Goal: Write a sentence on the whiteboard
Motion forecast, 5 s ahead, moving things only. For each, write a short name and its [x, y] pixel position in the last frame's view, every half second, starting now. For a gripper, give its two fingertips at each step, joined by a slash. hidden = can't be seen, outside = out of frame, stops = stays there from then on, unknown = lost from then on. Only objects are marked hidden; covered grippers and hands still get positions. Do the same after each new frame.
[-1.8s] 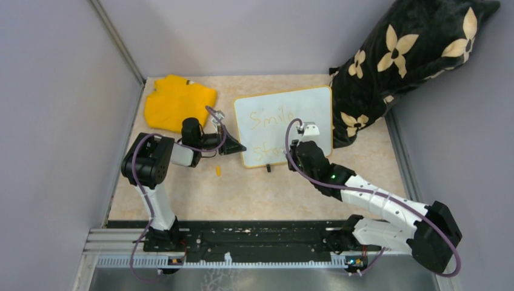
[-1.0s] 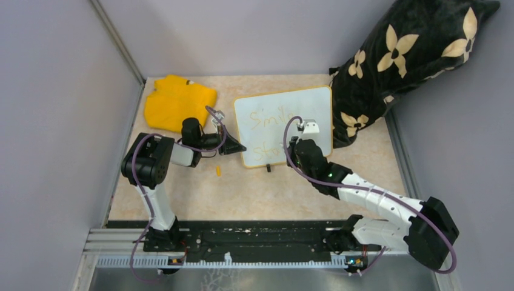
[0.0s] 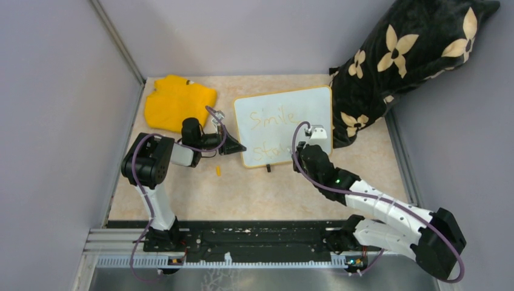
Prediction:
white marker pen: [294, 158] [294, 150] [294, 155] [287, 164] [300, 153] [305, 149] [303, 147] [300, 145] [299, 145] [301, 151] [302, 156]
robot's right gripper: [294, 154]/[296, 154] [294, 148]/[296, 148] [293, 153]/[295, 153] [288, 164]/[290, 164] [296, 155]/[298, 155] [306, 147]/[308, 147] [300, 141]/[302, 141] [299, 141]/[301, 141] [299, 143]/[301, 143] [301, 149]/[303, 149] [302, 155]/[304, 155]

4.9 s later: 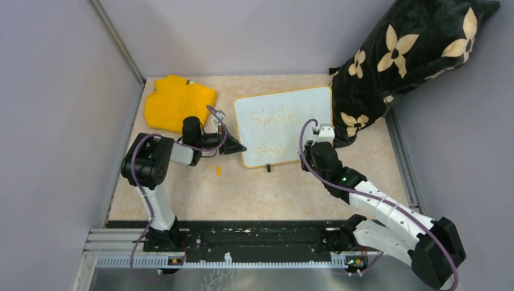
white marker pen: [302, 157] [305, 153] [303, 148] [303, 149] [303, 150] [305, 149] [305, 147] [305, 146] [307, 153] [309, 151] [309, 147]
robot's right gripper: [302, 155]/[304, 155] [304, 149]/[306, 149] [303, 146]/[305, 146] [300, 147]/[302, 147] [301, 149]/[304, 149] [307, 147]/[309, 147] [306, 145]/[308, 145] [306, 145]/[308, 145] [307, 150]/[309, 150] [309, 151]/[311, 151] [308, 144]/[311, 144]

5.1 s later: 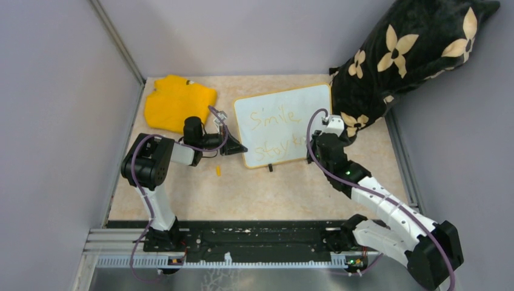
white marker pen: [308, 146] [309, 148] [310, 152] [310, 150] [310, 147] [312, 145] [314, 144] [315, 147] [319, 142] [324, 129] [323, 130]
robot's right gripper: [309, 144]/[311, 144] [310, 144]/[313, 145] [311, 151]/[313, 152] [310, 149]/[312, 149] [311, 144]/[313, 144] [313, 140]/[316, 141] [315, 141]/[317, 141] [316, 147]/[318, 147] [319, 140]/[321, 140] [324, 126]/[326, 126] [323, 128]/[325, 128]

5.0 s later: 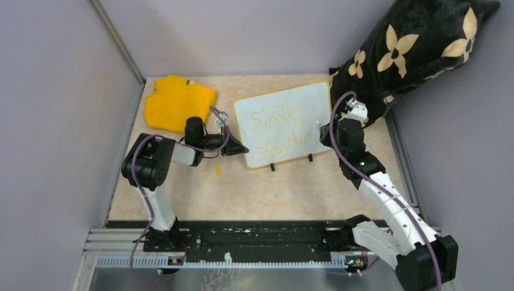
white marker pen: [323, 130] [321, 129] [321, 134] [322, 138] [323, 147] [321, 144] [320, 143] [318, 147] [320, 151] [322, 150] [323, 143]
robot's right gripper: [323, 128]/[325, 128] [322, 127]/[324, 128] [322, 131]/[324, 131] [322, 137]/[324, 137] [322, 147]/[324, 148] [321, 145]/[323, 146] [319, 145]/[321, 146] [317, 148]/[319, 149] [319, 152]/[320, 153] [322, 152]/[324, 153] [322, 144]/[324, 145]

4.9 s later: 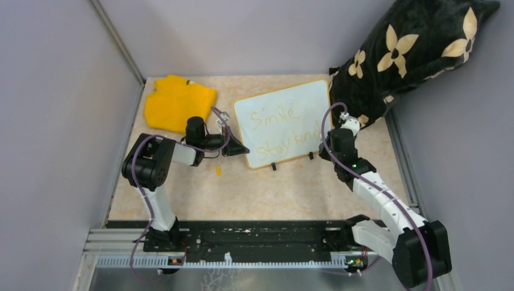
white marker pen: [323, 144] [324, 141] [309, 142] [298, 144] [302, 144] [304, 142] [304, 142] [305, 142] [307, 143] [315, 147] [324, 158]
robot's right gripper: [322, 145]/[324, 146] [324, 143]/[326, 143] [319, 136]/[321, 136] [296, 148]/[298, 149] [302, 146]/[304, 146] [303, 144]/[305, 144] [303, 143]/[305, 144] [305, 144]/[306, 144] [306, 146]/[308, 146] [315, 144]/[317, 145] [323, 165]/[325, 166]

